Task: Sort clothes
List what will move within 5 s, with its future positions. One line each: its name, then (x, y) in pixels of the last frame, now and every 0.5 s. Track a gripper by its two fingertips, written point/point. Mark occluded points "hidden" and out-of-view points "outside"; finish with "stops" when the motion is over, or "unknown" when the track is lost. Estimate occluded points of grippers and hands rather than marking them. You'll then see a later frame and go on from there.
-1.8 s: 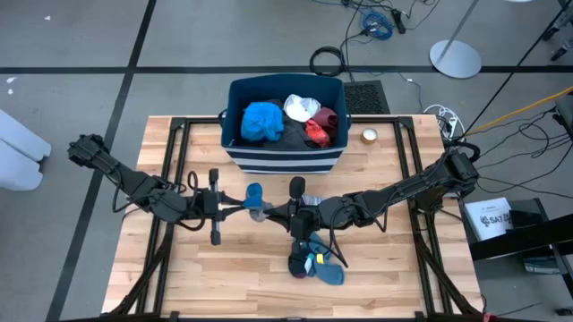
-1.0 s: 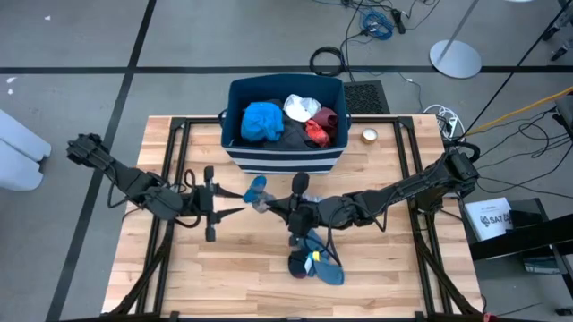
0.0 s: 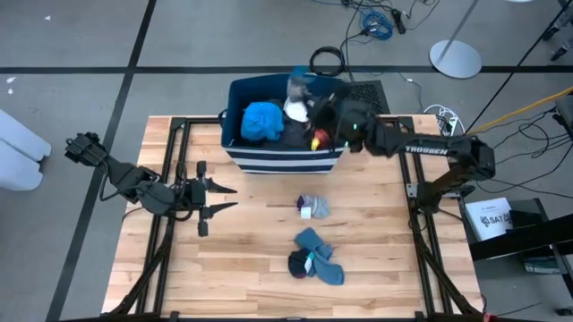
gray and blue sock: (298, 85) (300, 95) (300, 94) (300, 94) (302, 92) (304, 98) (306, 107) (308, 115) stops
robot's left gripper: (238, 191)/(238, 202) (238, 191)/(238, 202) (238, 191)/(238, 202) (238, 191)/(238, 202) (238, 191)/(238, 202) (238, 191)/(238, 202) (238, 192)/(238, 203) (238, 197)/(238, 208) (246, 207)/(245, 218) (260, 212)/(258, 222) (280, 231)/(276, 239)
robot's right gripper: (297, 97)/(297, 97) (303, 100)/(303, 100) (304, 96)/(304, 96) (304, 96)/(304, 96) (306, 93)/(306, 92) (305, 94)/(310, 87) (304, 100)/(311, 90) (297, 124)/(303, 114) (292, 170)/(294, 158) (299, 215)/(298, 201) (309, 222)/(311, 208)

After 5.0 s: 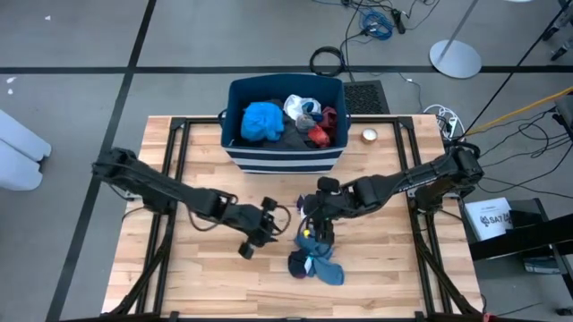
dark sock with teal and purple patches: (301, 264) (301, 264) (301, 264) (300, 263) (297, 259) (293, 254) (289, 249) (267, 218) (249, 205) (246, 210) (251, 220)
robot's left gripper: (280, 231)/(276, 239) (293, 249)/(287, 256) (297, 252)/(292, 260) (299, 251)/(295, 258) (298, 249)/(295, 256) (297, 252)/(297, 252) (286, 242)/(286, 242) (261, 211)/(261, 211) (240, 195)/(240, 195) (236, 204)/(235, 204) (245, 213)/(245, 213)
robot's right gripper: (309, 222)/(311, 208) (311, 221)/(312, 208) (309, 209)/(312, 196) (309, 208)/(312, 195) (309, 208)/(312, 195) (309, 208)/(311, 195) (308, 208)/(310, 195) (306, 208)/(309, 195) (295, 206)/(297, 192) (267, 198)/(268, 182) (260, 219)/(257, 204)

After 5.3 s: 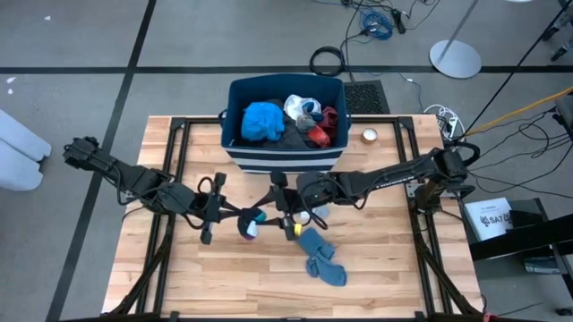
dark sock with teal and purple patches: (250, 223) (250, 224) (251, 224) (252, 213) (257, 178) (263, 143) (286, 89) (309, 62) (306, 65) (309, 78) (324, 108)
robot's left gripper: (246, 212)/(246, 213) (246, 212)/(246, 212) (251, 209)/(249, 217) (239, 196)/(238, 205) (232, 193)/(231, 203) stops
robot's right gripper: (257, 223)/(254, 207) (256, 220)/(254, 210) (255, 215)/(255, 215) (256, 211)/(256, 211) (261, 197)/(261, 197) (273, 146)/(274, 146) (297, 76)/(297, 76) (322, 52)/(322, 52) (313, 61)/(313, 61) (311, 61)/(314, 59) (307, 65)/(318, 57)

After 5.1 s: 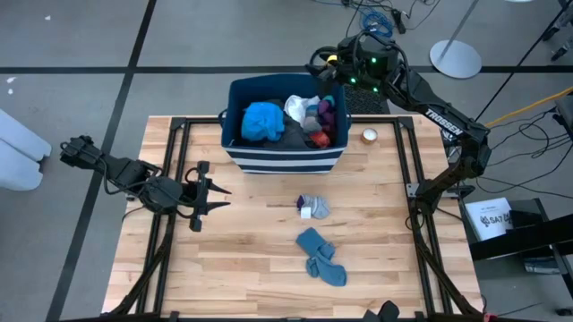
robot's left gripper: (232, 193)/(231, 202) (232, 193)/(231, 202) (232, 193)/(231, 202) (232, 193)/(231, 202) (232, 193)/(231, 202) (232, 193)/(231, 203) (242, 200)/(241, 209) (262, 212)/(260, 220) (285, 212)/(282, 220) (298, 207)/(295, 213) (300, 206)/(296, 211)
robot's right gripper: (306, 66)/(319, 56) (303, 70)/(316, 59) (304, 74)/(315, 64) (309, 71)/(310, 71) (298, 95)/(298, 95) (289, 141)/(289, 141) (297, 192)/(297, 192) (302, 218)/(302, 218) (308, 226)/(308, 226) (313, 228)/(313, 228) (311, 231)/(311, 231)

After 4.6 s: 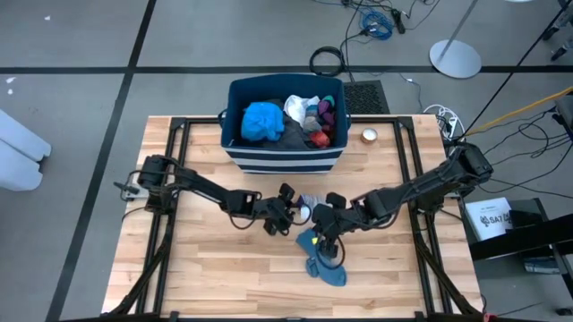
light gray and purple sock: (312, 207) (312, 207) (312, 207) (311, 207) (310, 207) (307, 207) (302, 209) (286, 216) (274, 221) (270, 224) (270, 225)
robot's left gripper: (298, 206)/(295, 212) (300, 206)/(297, 211) (303, 202)/(299, 206) (304, 202)/(301, 207) (299, 207)/(296, 213) (292, 214)/(290, 217) (288, 209)/(288, 209) (283, 211)/(283, 212) (269, 219)/(269, 219) stops
robot's right gripper: (313, 230)/(313, 230) (310, 231)/(310, 231) (304, 233)/(304, 233) (304, 233)/(304, 233) (305, 233)/(305, 233) (305, 233)/(305, 233) (304, 232)/(304, 232) (301, 233)/(301, 233) (294, 224)/(295, 219) (279, 235)/(284, 211) (268, 238)/(271, 214)

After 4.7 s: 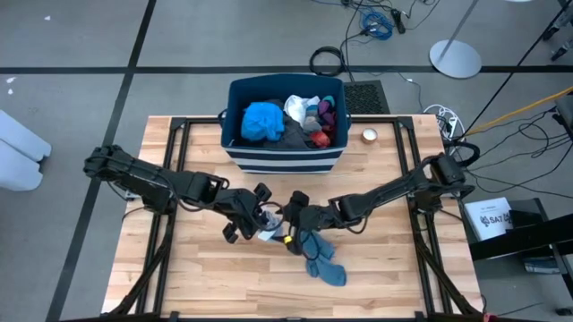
light gray and purple sock: (269, 224) (270, 226) (271, 227) (271, 222) (274, 205) (286, 169) (302, 123) (318, 77) (315, 76) (307, 84) (304, 87)
robot's left gripper: (267, 222)/(267, 222) (267, 222)/(267, 222) (272, 216)/(267, 223) (258, 194)/(254, 204) (234, 187)/(231, 198) (228, 182)/(226, 193) (229, 182)/(227, 194) stops
robot's right gripper: (273, 237)/(277, 213) (268, 239)/(270, 218) (269, 230)/(269, 229) (269, 226)/(269, 225) (273, 212)/(273, 212) (276, 171)/(276, 170) (293, 84)/(294, 83) (312, 70)/(312, 69) (315, 73)/(315, 72) (305, 86)/(306, 85) (305, 93)/(306, 93)

